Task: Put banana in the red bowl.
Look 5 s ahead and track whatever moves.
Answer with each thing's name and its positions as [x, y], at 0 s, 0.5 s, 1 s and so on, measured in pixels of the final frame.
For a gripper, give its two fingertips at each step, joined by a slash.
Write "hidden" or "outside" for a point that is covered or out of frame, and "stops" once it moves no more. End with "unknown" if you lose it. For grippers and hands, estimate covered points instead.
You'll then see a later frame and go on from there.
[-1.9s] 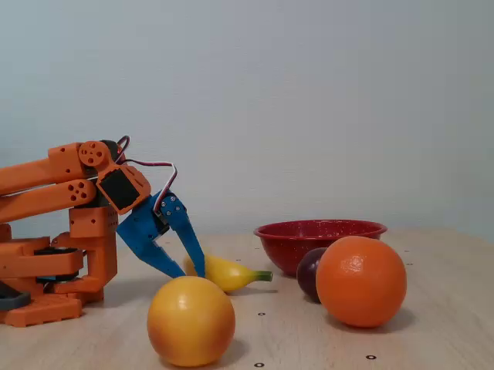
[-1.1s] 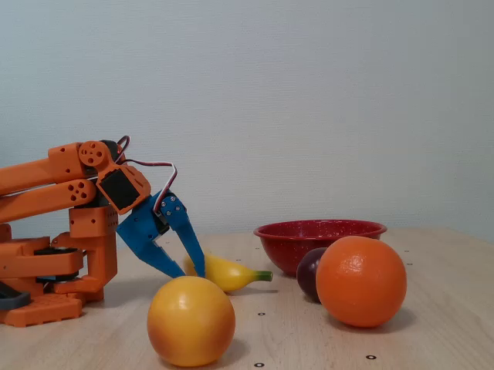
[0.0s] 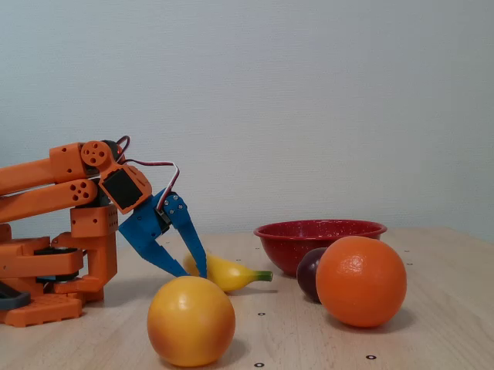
yellow banana: [222, 271] [222, 271] [222, 271] [222, 271] [222, 271] [222, 271] [222, 271] [222, 271] [223, 271] [228, 271] [233, 271]
gripper: [196, 297]/[196, 297] [201, 254]/[201, 254] [172, 235]/[184, 230] [155, 243]/[179, 234] [158, 251]/[188, 247] [164, 242]/[208, 240] [161, 252]/[212, 258] [175, 259]/[225, 268] [174, 266]/[226, 280] [172, 274]/[226, 291] [175, 284]/[209, 294]

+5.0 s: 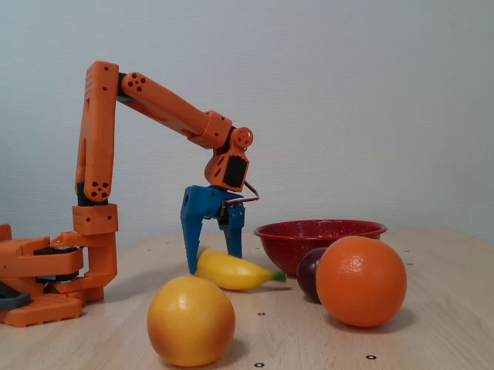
yellow banana: [233, 271] [232, 272] [232, 272] [235, 272] [231, 273] [207, 272] [206, 254] [235, 212] [264, 169] [294, 150] [325, 170]
gripper: [175, 284]/[209, 294] [171, 287]/[199, 297] [168, 293]/[195, 302] [166, 297]/[192, 306] [170, 287]/[196, 296] [161, 277]/[188, 288] [170, 259]/[198, 268] [188, 230]/[218, 233] [226, 189]/[253, 183] [271, 177]/[292, 164] [302, 193]/[320, 177]

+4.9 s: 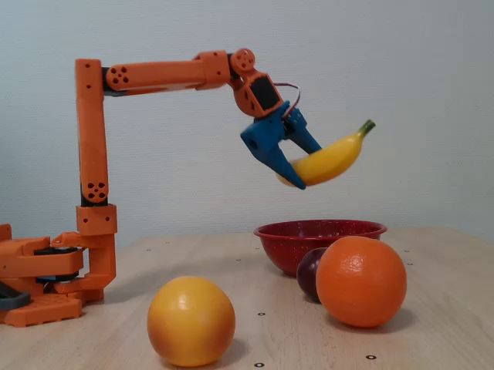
yellow banana: [326, 163] [321, 198] [321, 208] [329, 217] [328, 223] [314, 226] [308, 226] stops
gripper: [304, 186]/[322, 169] [300, 218]/[317, 204] [306, 230]/[320, 216] [312, 231]/[324, 217] [318, 230]/[333, 212] [323, 219]/[330, 211] [313, 183]/[313, 183] [272, 154]/[272, 154] [225, 183]/[225, 183] [202, 243]/[202, 243] [189, 294]/[189, 294]

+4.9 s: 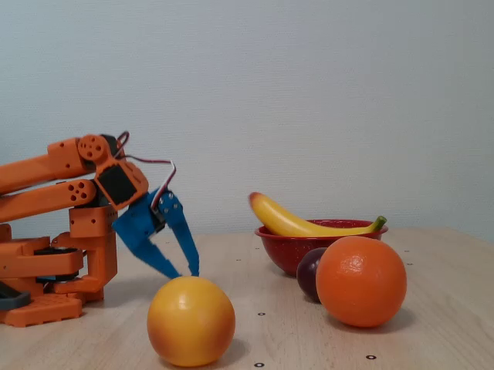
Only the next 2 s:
gripper: [192, 286]/[192, 286] [191, 302]/[191, 302] stops

